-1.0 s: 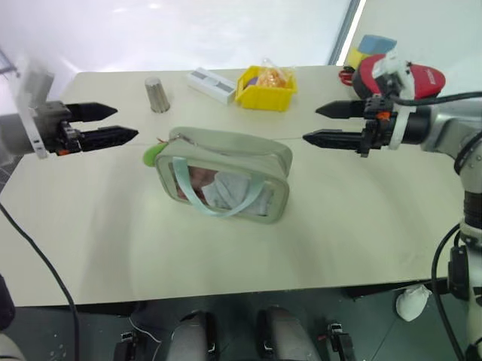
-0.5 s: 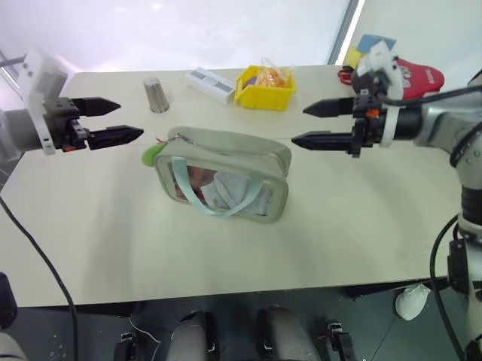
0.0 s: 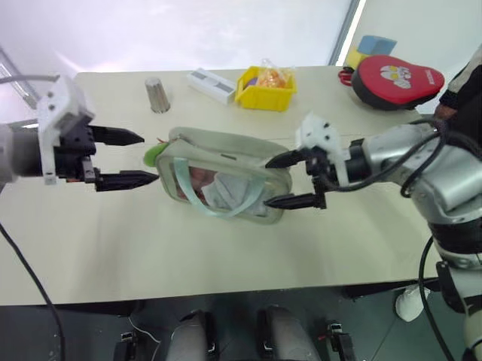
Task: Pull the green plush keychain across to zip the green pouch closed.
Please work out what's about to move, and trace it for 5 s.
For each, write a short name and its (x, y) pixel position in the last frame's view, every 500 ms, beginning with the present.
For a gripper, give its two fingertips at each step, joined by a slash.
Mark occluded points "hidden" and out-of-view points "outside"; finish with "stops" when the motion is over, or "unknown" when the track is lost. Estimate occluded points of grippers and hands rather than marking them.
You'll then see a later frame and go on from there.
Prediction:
green zippered pouch: (224, 175) (225, 165) (228, 164) (228, 166) (223, 165) (223, 165) (224, 166) stops
left gripper: (145, 140)/(160, 177) (143, 133)/(160, 170) (143, 132)/(160, 168) (145, 132)/(161, 168) (145, 132)/(160, 168) (136, 135)/(154, 168) (127, 135)/(146, 167) (138, 145)/(156, 175) (144, 156)/(152, 172) (142, 153)/(151, 171) (148, 161)/(151, 165)
right gripper: (264, 166)/(263, 203) (269, 147)/(265, 158) (268, 153)/(264, 164) (264, 152)/(258, 161) (258, 152)/(252, 161) (284, 137)/(282, 159) (277, 153)/(275, 168) (281, 153)/(277, 161) stops

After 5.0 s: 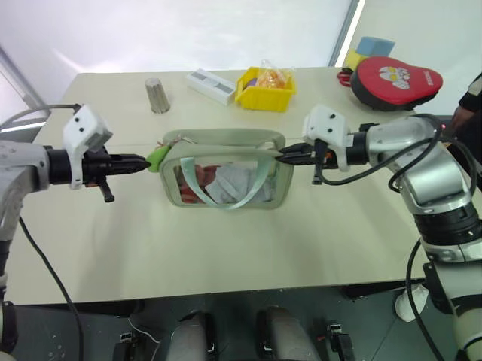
green plush keychain: (159, 157) (192, 136) (203, 133) (202, 132) (202, 131) (203, 130) (203, 130) (246, 114) (323, 133) (300, 176) (297, 171)
left gripper: (148, 161)/(151, 165) (182, 140)/(185, 144) (179, 122)/(192, 153) (166, 142)/(180, 171) (164, 155)/(172, 165) (165, 156)/(172, 162) (166, 156)/(172, 162) (168, 156)/(175, 162) (172, 156)/(179, 162) (170, 152)/(179, 163) (154, 135)/(172, 165)
right gripper: (278, 151)/(274, 159) (277, 150)/(273, 157) (276, 149)/(272, 157) (273, 148)/(269, 156) (272, 148)/(268, 163) (229, 105)/(224, 136) (202, 129)/(200, 148) (247, 111)/(244, 119) (322, 129)/(319, 134) (304, 165)/(299, 175) (323, 119)/(307, 152)

